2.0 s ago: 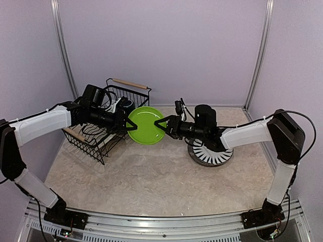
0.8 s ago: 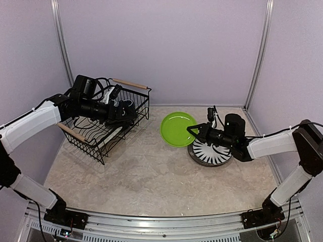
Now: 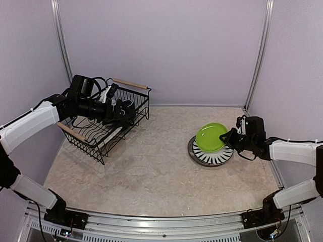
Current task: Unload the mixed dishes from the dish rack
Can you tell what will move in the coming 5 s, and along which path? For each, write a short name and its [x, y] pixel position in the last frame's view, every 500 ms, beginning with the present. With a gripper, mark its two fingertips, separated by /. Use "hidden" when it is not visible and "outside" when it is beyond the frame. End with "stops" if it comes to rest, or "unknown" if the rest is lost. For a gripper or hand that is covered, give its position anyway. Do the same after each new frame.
green plate: [212, 137] [211, 146] [211, 149] stops
robot's left gripper: [122, 119]/[133, 114] [119, 118]/[131, 112] [103, 115]/[119, 110] [98, 123]/[111, 118] [102, 132]/[113, 127] [104, 133]/[114, 129] [104, 134]/[114, 130] [96, 134]/[107, 130] [98, 128]/[112, 123] [95, 124]/[107, 115] [95, 127]/[106, 118]
robot's right gripper: [221, 137]/[221, 138] [220, 145]/[221, 146] [220, 145]/[228, 150] [219, 142]/[233, 149] [219, 140]/[234, 146] [220, 138]/[234, 145] [220, 139]/[234, 145] [219, 139]/[234, 145] [219, 139]/[233, 145] [172, 125]/[182, 130] [129, 126]/[132, 128]

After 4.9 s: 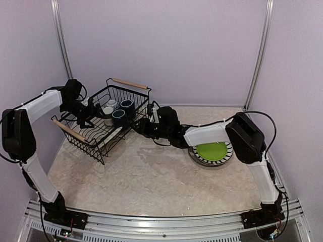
woven bamboo plate: [110, 138] [109, 137] [108, 136] [105, 135] [104, 135] [103, 135] [101, 134] [100, 131] [100, 129] [99, 126] [94, 114]
robot's left gripper: [94, 126]/[106, 118] [98, 130]/[107, 123] [99, 130]/[107, 124] [101, 131]/[112, 124] [103, 133]/[114, 128] [102, 131]/[113, 129] [100, 128]/[108, 127] [93, 129]/[100, 129] [93, 128]/[94, 128] [94, 126]/[95, 126] [87, 118]/[88, 118]
robot's right gripper: [131, 126]/[135, 128] [121, 132]/[122, 133] [116, 134]/[117, 134] [113, 132]/[113, 133] [112, 132]/[112, 132] [113, 133]/[113, 133] [126, 136]/[128, 137] [143, 133]/[146, 134] [165, 132]/[175, 133] [175, 133]/[186, 134] [174, 134]/[188, 135]

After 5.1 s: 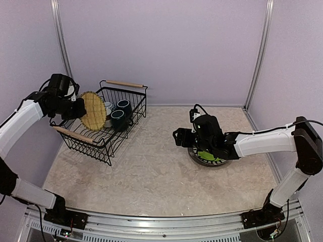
woven bamboo plate: [92, 111] [113, 103] [134, 119] [141, 128] [151, 136] [188, 132] [221, 136] [213, 147] stops
robot's left gripper: [85, 112]/[86, 112] [105, 104]/[105, 104] [125, 119]/[126, 119] [133, 127]/[133, 127] [130, 127]/[137, 128] [115, 112]/[129, 115] [115, 111]/[128, 114] [115, 112]/[129, 115] [115, 112]/[129, 115] [115, 112]/[129, 115] [111, 109]/[126, 112]
robot's right gripper: [174, 134]/[188, 135] [166, 129]/[181, 131] [157, 125]/[167, 127] [160, 129]/[164, 131] [167, 132]/[167, 133] [206, 131]/[206, 131] [234, 137]/[234, 137] [227, 146]/[227, 146] [225, 146]/[225, 147] [226, 142]/[230, 148] [229, 142]/[240, 150]

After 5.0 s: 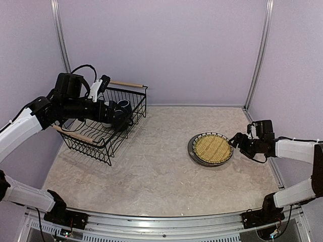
white and brown cup: [106, 118] [106, 118] [106, 118] [106, 118] [106, 118] [106, 118] [106, 118] [103, 118] [100, 110] [127, 106] [146, 108]
robot's left gripper: [111, 109]/[126, 112] [97, 106]/[113, 103] [90, 103]/[107, 95] [103, 110]/[120, 102] [99, 114]/[117, 112] [94, 111]/[110, 108] [96, 116]/[112, 114] [98, 117]/[109, 115] [89, 104]/[102, 101] [119, 105]/[128, 98] [137, 108]/[143, 99]
robot's right gripper: [229, 142]/[240, 150] [233, 139]/[248, 146] [237, 138]/[252, 145] [237, 139]/[252, 146] [237, 138]/[252, 145] [236, 138]/[251, 145] [237, 137]/[251, 144] [236, 137]/[250, 145] [231, 136]/[244, 143] [205, 129]/[216, 136] [166, 115]/[175, 121]

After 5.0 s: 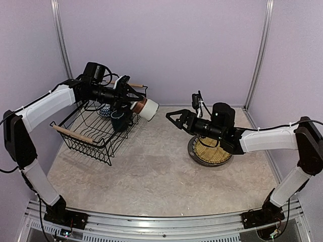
white and brown cup: [145, 108] [150, 110] [154, 113] [159, 114] [167, 121] [175, 132] [178, 152] [187, 171] [194, 175] stops
robot's left gripper: [137, 108]/[142, 99] [142, 113]/[147, 103] [147, 118]/[151, 108] [150, 116]/[154, 106] [142, 119]/[151, 107] [131, 109]/[140, 97] [129, 108]/[138, 97] [128, 108]/[137, 96] [127, 108]/[137, 97] [115, 107]/[128, 99] [100, 103]/[113, 95]
robot's right gripper: [167, 115]/[176, 121] [155, 112]/[160, 116] [157, 115]/[160, 117] [160, 113]/[160, 113] [167, 121]/[167, 121] [173, 130]/[174, 130] [171, 153]/[171, 153] [183, 174]/[183, 173] [189, 179]/[190, 178] [185, 181]/[196, 174] [175, 173]/[194, 163]

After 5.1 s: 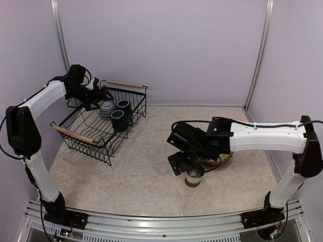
dark green mug: [120, 121] [120, 121] [120, 121] [120, 121] [119, 122] [114, 123] [114, 125] stops
robot's left gripper: [100, 107]/[113, 99] [104, 109]/[119, 104] [108, 115]/[123, 113] [108, 117]/[122, 115] [103, 118]/[113, 116] [91, 121]/[103, 120] [97, 120]/[110, 119] [102, 117]/[118, 114] [108, 119]/[124, 118] [106, 122]/[122, 122] [107, 124]/[121, 124]
robot's right gripper: [173, 167]/[194, 157] [177, 159]/[199, 150] [179, 157]/[201, 149] [176, 156]/[198, 148] [173, 156]/[195, 148] [173, 156]/[194, 148] [172, 156]/[194, 148] [171, 156]/[193, 148] [170, 157]/[192, 149] stops

